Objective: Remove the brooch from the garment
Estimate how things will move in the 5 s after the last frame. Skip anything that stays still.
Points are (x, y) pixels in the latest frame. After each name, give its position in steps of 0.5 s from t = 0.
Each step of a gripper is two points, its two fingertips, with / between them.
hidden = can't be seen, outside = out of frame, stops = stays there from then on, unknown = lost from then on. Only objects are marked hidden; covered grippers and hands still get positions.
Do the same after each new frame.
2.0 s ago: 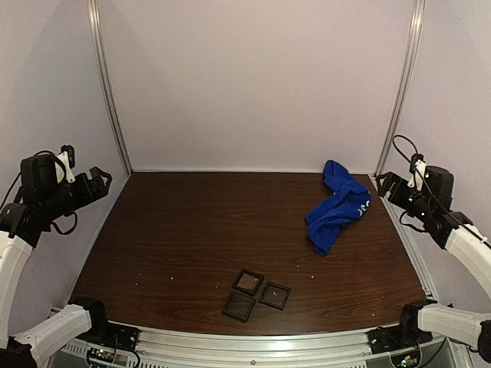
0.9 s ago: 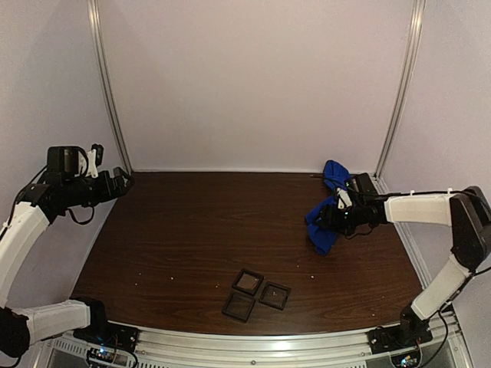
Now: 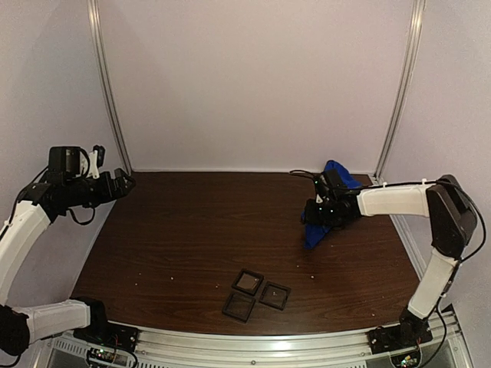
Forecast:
blue printed T-shirt: (334, 204) (272, 193) (227, 235) (226, 235) (226, 235) (226, 235) (229, 220) (227, 143) (240, 171) (236, 205) (235, 215)
round glossy yellowish brooch: hidden hidden hidden hidden hidden hidden hidden (291, 131) (292, 167) (280, 195) (279, 202)
left gripper: (136, 182)/(122, 169) (136, 178)/(119, 167) (152, 198)/(132, 187) (171, 204)/(156, 191) (190, 210)/(181, 193) (190, 219)/(183, 213) (171, 197)/(168, 194) (126, 143)/(124, 140) (134, 157)/(133, 154) (146, 173)/(144, 168) (154, 169)/(147, 158)
right gripper: (304, 220)/(306, 217) (237, 159)/(238, 156) (239, 190)/(229, 177) (249, 202)/(243, 189) (259, 213)/(257, 200) (262, 216)/(262, 209) (281, 186)/(282, 182) (339, 116)/(340, 113) (335, 116)/(335, 113) (310, 143)/(311, 138) (307, 157)/(306, 149)

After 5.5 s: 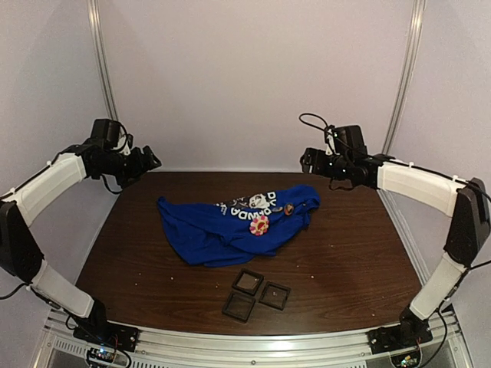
blue printed T-shirt: (234, 225) (234, 225) (234, 225) (234, 225) (234, 225) (234, 225) (226, 228) (216, 229) (218, 232) (221, 235) (221, 235)
round glossy yellowish brooch: (278, 209) (278, 210) (278, 210) (278, 210) (278, 210) (278, 210) (270, 210) hidden hidden (239, 221) (239, 220)
left gripper: (161, 164)/(150, 148) (188, 198)/(175, 183) (212, 219)/(200, 203) (228, 225)/(216, 208) (232, 230)/(223, 216) (230, 233)/(226, 228) (223, 201)/(220, 198) (195, 189)/(192, 185) (191, 212)/(184, 202) (187, 234)/(176, 219) (190, 237)/(182, 226)
right gripper: (304, 172)/(301, 159) (303, 205)/(303, 193) (293, 222)/(297, 209) (289, 224)/(294, 213) (289, 228)/(293, 219) (292, 228)/(294, 223) (282, 212)/(284, 209) (271, 213)/(273, 209) (277, 218)/(280, 210) (283, 223)/(286, 211) (281, 223)/(284, 218)

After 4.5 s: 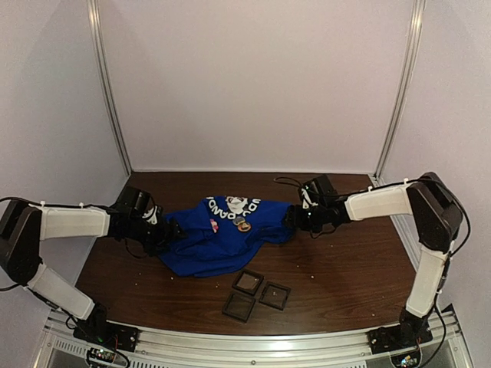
blue printed T-shirt: (221, 235) (220, 235) (219, 225) (224, 184) (210, 171) (214, 163) (217, 215) (219, 227) stops
round glossy yellowish brooch: (239, 221) (239, 219) (241, 214) hidden hidden hidden hidden (243, 236) stops
left gripper: (187, 236)/(175, 221) (190, 235)/(182, 225) (176, 203)/(174, 200) (143, 142)/(142, 139) (144, 108)/(143, 105) (150, 155)/(148, 152) (162, 236)/(163, 231) (154, 242)/(161, 227) (180, 208)/(168, 190) (194, 201)/(185, 182) (193, 200)/(184, 182)
right gripper: (283, 224)/(287, 212) (281, 221)/(284, 216) (288, 185)/(290, 182) (301, 125)/(301, 122) (268, 105)/(269, 102) (280, 140)/(281, 137) (286, 218)/(286, 213) (294, 227)/(285, 216) (269, 233)/(262, 222) (262, 239)/(254, 230) (253, 240)/(245, 231)

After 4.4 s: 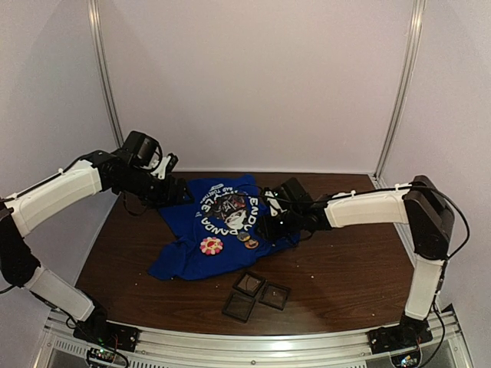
blue printed T-shirt: (219, 227) (219, 227) (219, 227) (219, 227) (219, 227) (220, 228) (222, 231) (224, 235) (225, 238) (225, 243) (224, 245)
round glossy yellowish brooch: (243, 236) (243, 236) (243, 236) hidden hidden hidden hidden hidden (249, 221) stops
left gripper: (194, 201)/(185, 182) (193, 200)/(184, 182) (191, 199)/(183, 181) (192, 200)/(183, 181) (192, 200)/(183, 181) (192, 200)/(183, 181) (196, 201)/(189, 184) (205, 203)/(201, 192) (215, 205)/(213, 199) (228, 221)/(228, 214) (235, 222)/(235, 215)
right gripper: (263, 239)/(255, 230) (254, 240)/(246, 231) (245, 241)/(237, 232) (243, 243)/(234, 233) (241, 244)/(234, 235) (242, 242)/(239, 237) (246, 236)/(243, 232) (244, 227)/(242, 223) (242, 217)/(241, 214) (239, 215)/(238, 212) (238, 213)/(237, 211)

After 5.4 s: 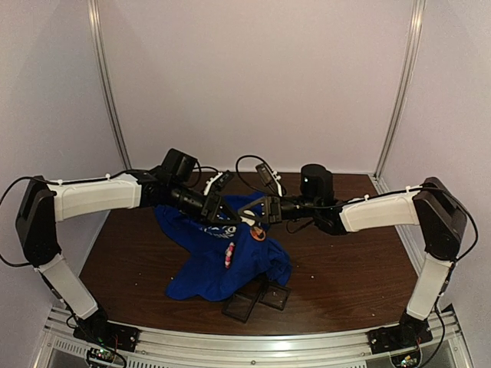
blue printed T-shirt: (224, 245) (225, 246) (225, 246) (224, 248) (224, 250) (222, 250) (222, 253) (221, 256) (221, 258) stops
round glossy yellowish brooch: (248, 218) (248, 218) (247, 218) (245, 214) (244, 212) (241, 211) (238, 215) (236, 222) (235, 225) (235, 224) (234, 218)
right gripper: (238, 213)/(237, 211) (240, 211)/(239, 209) (254, 202)/(252, 199) (255, 213)/(255, 208) (252, 217)/(252, 213) (246, 215)/(246, 213) (244, 218)/(244, 215) (242, 223)/(242, 220) (241, 225)/(241, 222) (241, 226)/(241, 222) (248, 230)/(248, 224)

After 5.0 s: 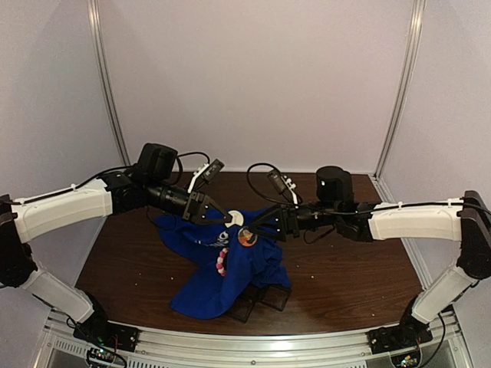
round glossy yellowish brooch: (234, 219) (234, 215) (233, 212) (232, 212) (230, 213) (227, 214) (226, 215) (225, 215) (226, 216) (231, 219) (232, 219)
left gripper: (232, 220)/(232, 217) (232, 217)/(231, 214) (231, 213)/(230, 211) (231, 213)/(230, 211) (229, 215)/(228, 212) (226, 216)/(225, 214) (224, 216)/(223, 214) (223, 217)/(222, 214) (224, 218)/(224, 216) (229, 220)/(229, 218) (229, 220)/(229, 218)
right gripper: (248, 230)/(249, 224) (241, 226)/(242, 221) (234, 222)/(235, 219) (230, 219)/(231, 216) (228, 220)/(229, 217) (225, 221)/(225, 218) (224, 221)/(224, 219) (223, 221)/(223, 219) (225, 221)/(226, 219) (233, 222)/(233, 220) (233, 225)/(234, 221)

